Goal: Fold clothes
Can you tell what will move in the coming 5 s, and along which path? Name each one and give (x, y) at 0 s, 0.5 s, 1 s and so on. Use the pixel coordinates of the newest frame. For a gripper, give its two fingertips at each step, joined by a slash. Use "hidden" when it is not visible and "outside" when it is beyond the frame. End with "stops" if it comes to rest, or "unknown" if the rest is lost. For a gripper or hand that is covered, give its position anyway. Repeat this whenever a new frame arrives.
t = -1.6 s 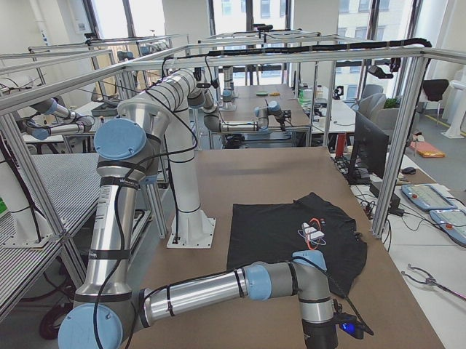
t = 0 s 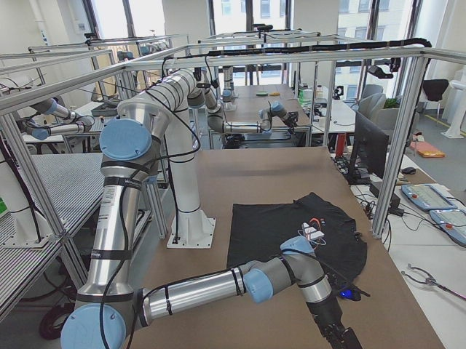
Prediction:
left gripper: (292, 135)/(296, 134) (303, 153)/(307, 148) (312, 170)/(317, 163) (312, 186)/(316, 180) (311, 188)/(315, 183) (310, 190)/(315, 186) (310, 193)/(314, 190) stops
right gripper: (351, 348)/(365, 348) (354, 321)/(363, 317) (357, 295)/(361, 287) (350, 288)/(354, 280) (349, 286)/(353, 278) stops

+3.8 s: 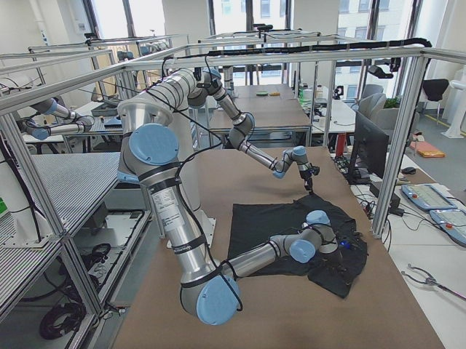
left gripper: (310, 194)/(312, 193) (312, 193)/(314, 192) (313, 192)/(315, 191) (312, 198)/(314, 197) (310, 206)/(313, 204) (308, 209)/(312, 208) (306, 210)/(310, 208) stops
right gripper: (347, 284)/(351, 277) (346, 284)/(351, 277) (346, 284)/(350, 277) (346, 284)/(350, 277) (346, 284)/(350, 277) (346, 285)/(350, 277) (346, 289)/(350, 282) (345, 297)/(349, 290) (343, 303)/(346, 297) (339, 304)/(343, 300) (338, 301)/(342, 298)

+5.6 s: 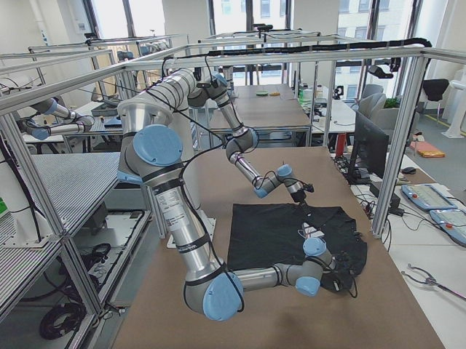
left gripper: (304, 208)/(309, 207) (305, 207)/(310, 205) (306, 206)/(311, 204) (307, 204)/(312, 203) (294, 203)/(298, 202) (278, 202)/(282, 201) (263, 201)/(267, 199) (251, 202)/(255, 201) (240, 204)/(245, 203) (234, 205)/(238, 204) (234, 205)/(237, 204)
right gripper: (338, 292)/(341, 290) (332, 273)/(336, 271) (327, 254)/(331, 253) (322, 235)/(326, 234) (300, 236)/(305, 234) (276, 239)/(283, 237) (253, 241)/(260, 239) (240, 250)/(247, 248) (230, 260)/(237, 258) (224, 268)/(231, 265) (224, 270)/(230, 267)

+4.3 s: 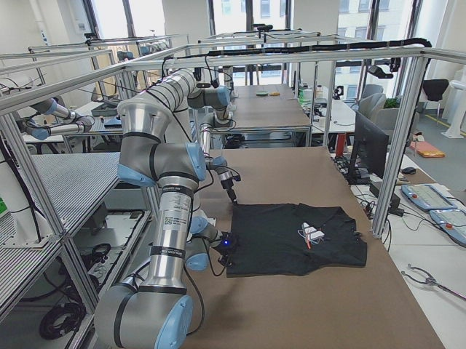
black printed t-shirt: (293, 239) (293, 239) (293, 239) (293, 239) (293, 239) (293, 239) (293, 239) (294, 237) (297, 236) (301, 236) (305, 235)
left gripper: (234, 206)/(238, 204) (234, 205)/(237, 204) (234, 204)/(236, 203) (234, 204)/(236, 203) (234, 203)/(236, 203) (234, 203)/(236, 202) (234, 202)/(236, 202) (234, 198)/(236, 197) (239, 191)/(241, 190) (247, 183)/(250, 182) (256, 175)/(258, 174)
right gripper: (224, 267)/(231, 264) (224, 269)/(231, 266) (224, 272)/(230, 269) (223, 276)/(229, 273) (222, 281)/(227, 278) (224, 279)/(227, 277) (225, 277)/(227, 275) (226, 266)/(229, 265) (234, 256)/(236, 254) (246, 247)/(249, 246) (258, 238)/(261, 237)

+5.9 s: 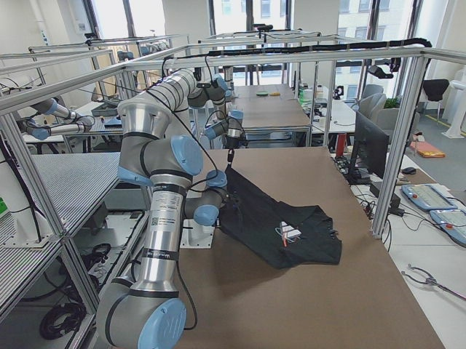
black printed t-shirt: (280, 227) (272, 230) (265, 232) (276, 233) (279, 232) (282, 231) stops
left gripper: (229, 164)/(231, 164) (234, 166)/(237, 166) (242, 168)/(244, 168) (274, 173)/(276, 173) (286, 182)/(288, 181) (296, 190)/(298, 190) (295, 193)/(299, 191) (283, 192)/(286, 190) (273, 192)/(276, 190) (265, 196)/(268, 193) (257, 199)/(260, 197)
right gripper: (219, 227)/(222, 226) (220, 230)/(223, 229) (225, 233)/(228, 233) (266, 241)/(269, 241) (281, 248)/(284, 248) (293, 256)/(296, 255) (300, 256)/(305, 254) (300, 253)/(306, 251) stops

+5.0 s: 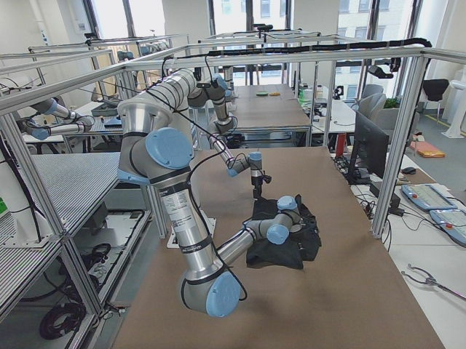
black printed t-shirt: (284, 233) (284, 232) (283, 231) (289, 230) (304, 229) (314, 229) stops
left gripper: (256, 199)/(260, 197) (260, 197)/(263, 195) (264, 194)/(267, 193) (281, 194)/(284, 193) (313, 197)/(315, 197) (333, 200)/(335, 199) (333, 196)/(336, 195) (332, 193)/(336, 191) stops
right gripper: (301, 252)/(307, 249) (301, 252)/(307, 249) (301, 252)/(307, 249) (301, 252)/(307, 249) (301, 252)/(307, 249) (301, 252)/(307, 249) (292, 250)/(298, 247) (283, 249)/(289, 246) (275, 248)/(280, 246) (275, 253)/(280, 251) (275, 257)/(280, 255)

